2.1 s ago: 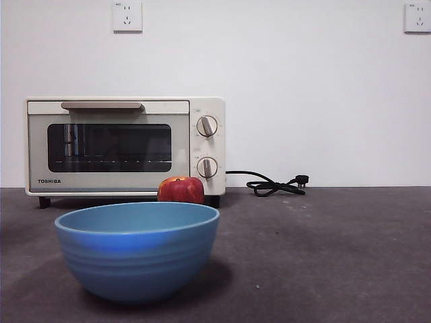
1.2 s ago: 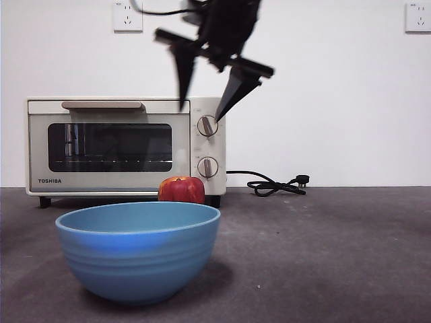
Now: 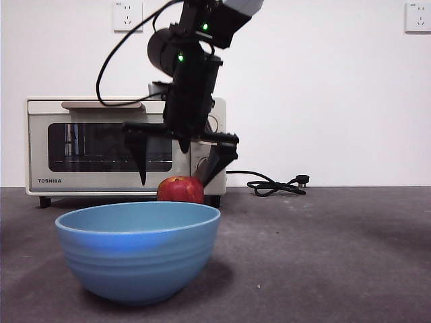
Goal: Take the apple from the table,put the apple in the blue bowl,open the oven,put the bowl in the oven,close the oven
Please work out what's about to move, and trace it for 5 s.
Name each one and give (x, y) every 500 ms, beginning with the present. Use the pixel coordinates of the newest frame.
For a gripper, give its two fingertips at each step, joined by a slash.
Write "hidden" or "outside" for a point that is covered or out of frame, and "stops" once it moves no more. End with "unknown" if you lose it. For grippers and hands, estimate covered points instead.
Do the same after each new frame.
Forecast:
red apple: (181, 197) (182, 197) (193, 182) (190, 116) (138, 87) (137, 186) (143, 223) (140, 240) stops
left gripper: outside outside outside outside outside outside outside outside outside (73, 79)/(77, 77) (82, 100)/(85, 98)
right gripper: (143, 186)/(203, 188) (149, 202)/(206, 205) (168, 188)/(217, 190) (158, 128)/(217, 129) (90, 96)/(179, 108) (85, 197)/(185, 198) (88, 236)/(188, 232) (64, 208)/(184, 209) (180, 87)/(242, 99) (342, 64)/(348, 68) (383, 106)/(390, 113)

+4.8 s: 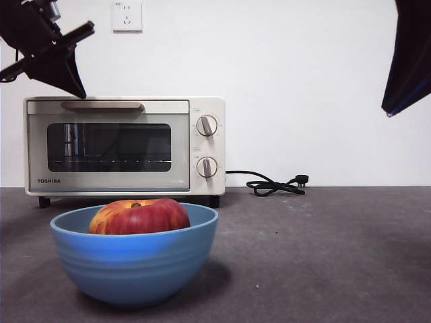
oven door with glass window: (108, 146) (108, 146) (108, 146) (108, 146) (106, 146) (102, 150) (95, 167) (89, 190) (88, 197) stops
left gripper: (82, 98)/(86, 96) (81, 102)/(85, 99) (104, 98)/(107, 95) (104, 101)/(108, 98) (96, 107)/(99, 105) (95, 119)/(99, 117) (83, 159)/(87, 157) (65, 196)/(69, 194) (63, 195)/(67, 193) outside outside
right gripper: (383, 109)/(391, 116) (382, 103)/(389, 109) (382, 103)/(389, 109) (383, 102)/(390, 108) (385, 101)/(392, 107) (385, 100)/(393, 107) (385, 100)/(393, 107) (359, 97)/(366, 103) (259, 115)/(278, 122) (207, 180)/(242, 188) (200, 229)/(232, 236)

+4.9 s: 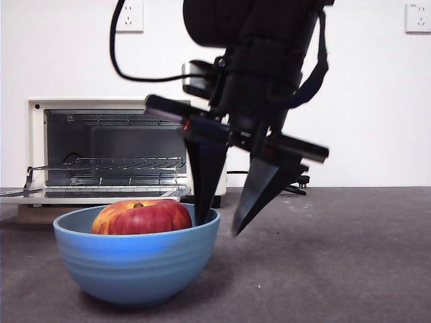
red apple: (140, 240) (143, 228) (112, 114) (134, 132) (140, 134) (142, 138) (137, 142) (133, 144) stops
blue bowl: (136, 254) (137, 240) (109, 122) (131, 137) (138, 139) (141, 143) (137, 149) stops
right gripper: (199, 229)/(234, 236) (203, 227)/(211, 230) (157, 126)/(161, 129) (165, 142)/(169, 144) (168, 145)/(171, 147) (168, 144)/(173, 148) (162, 139)/(174, 146) (158, 138)/(175, 146) (167, 130)/(186, 137) (179, 86)/(200, 89) (195, 46)/(214, 47)

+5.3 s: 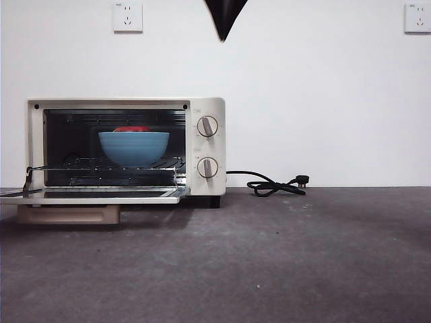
red apple: (133, 144) (133, 144) (133, 144) (133, 144) (133, 144) (135, 140) (140, 135) (142, 139) stops
blue bowl: (134, 149) (134, 149) (134, 149) (134, 149) (134, 149) (136, 145) (140, 139) (143, 143) stops
oven door with glass window: (88, 197) (88, 197) (88, 197) (88, 197) (88, 197) (90, 186) (99, 157) (107, 146) stops
left gripper: outside outside outside outside outside outside (7, 146)/(9, 143) (22, 80)/(24, 78) (20, 16)/(23, 13) outside outside

